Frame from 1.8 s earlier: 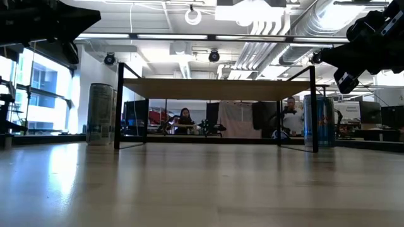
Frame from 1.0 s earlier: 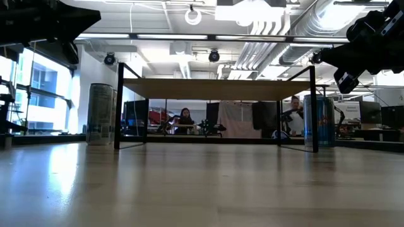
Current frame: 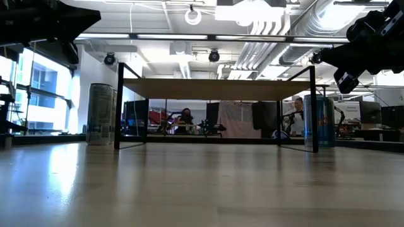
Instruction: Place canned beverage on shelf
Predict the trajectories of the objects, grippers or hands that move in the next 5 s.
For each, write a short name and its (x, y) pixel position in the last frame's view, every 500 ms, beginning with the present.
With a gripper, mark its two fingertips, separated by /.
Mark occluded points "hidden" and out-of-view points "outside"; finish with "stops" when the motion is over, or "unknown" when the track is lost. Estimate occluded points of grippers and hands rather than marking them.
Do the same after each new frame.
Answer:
robot's right gripper: (321, 58)/(321, 58) outside outside outside outside outside outside outside outside outside outside

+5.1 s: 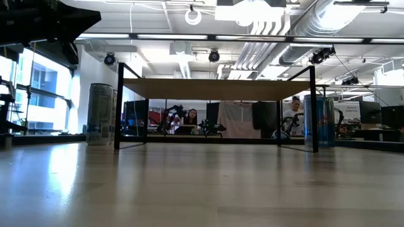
silver beverage can with red band: hidden hidden hidden hidden hidden hidden hidden hidden (260, 0) (254, 0) (247, 0)
robot's left gripper: (102, 16)/(101, 16) (102, 16)/(101, 15) (102, 16)/(101, 15) (101, 15)/(101, 15) (101, 15)/(101, 15) (101, 15)/(101, 15) (101, 15)/(101, 15) (100, 9)/(99, 9) (96, 3)/(96, 3) outside outside

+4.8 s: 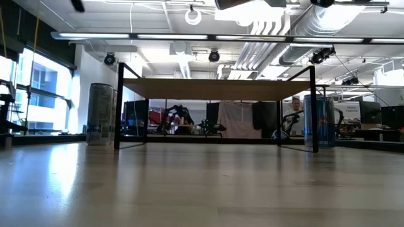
silver beverage can with red band: (247, 0) hidden hidden (230, 0) (236, 0) (233, 7) (215, 15) (211, 17) (211, 17) (193, 8) (175, 1)
robot's left gripper: outside outside outside outside outside outside (192, 26)/outside (203, 37)/(213, 10) (206, 30)/(210, 19) (186, 36)/(188, 27) outside
robot's right gripper: outside outside outside outside outside/(257, 0) outside/(249, 12) outside/(229, 17) outside/(228, 16) outside/(229, 17) outside/(227, 4) outside

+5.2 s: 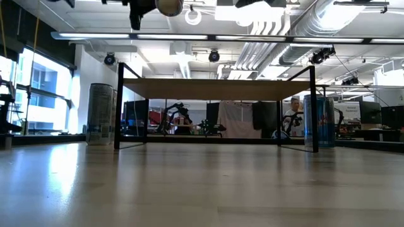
silver beverage can with red band: (172, 0) (173, 35) (173, 40) (175, 54) (170, 57) (175, 58) stops
robot's left gripper: outside (168, 45)/(175, 39) (167, 48)/(176, 43) (168, 62)/(179, 59) (164, 58)/(174, 57) (168, 70)/(179, 70) (169, 68)/(183, 69) (168, 68)/(183, 68) (167, 70)/(182, 68) (168, 71)/(183, 68) (169, 71)/(185, 68)
robot's right gripper: outside/(236, 8) outside/(219, 21) outside/(219, 20) outside/(227, 10) outside/(230, 13) outside/(222, 2) stops

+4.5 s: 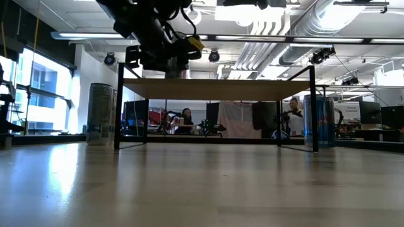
robot's left gripper: (168, 71)/(183, 68) (169, 71)/(185, 68) (167, 67)/(189, 64) (155, 51)/(179, 47) (150, 17)/(170, 8) outside outside (142, 9)/(151, 3) (137, 17)/(137, 17) (134, 12)/(134, 12) (143, 9)/(143, 9)
robot's right gripper: outside/(223, 4) outside/(223, 4) outside/(223, 4) outside/(223, 4) (201, 3)/(215, 25) (195, 20)/(207, 35) (192, 39)/(193, 39) (199, 39)/(199, 39) (198, 33)/(198, 33) (196, 27)/(196, 27) (196, 27)/(196, 27)

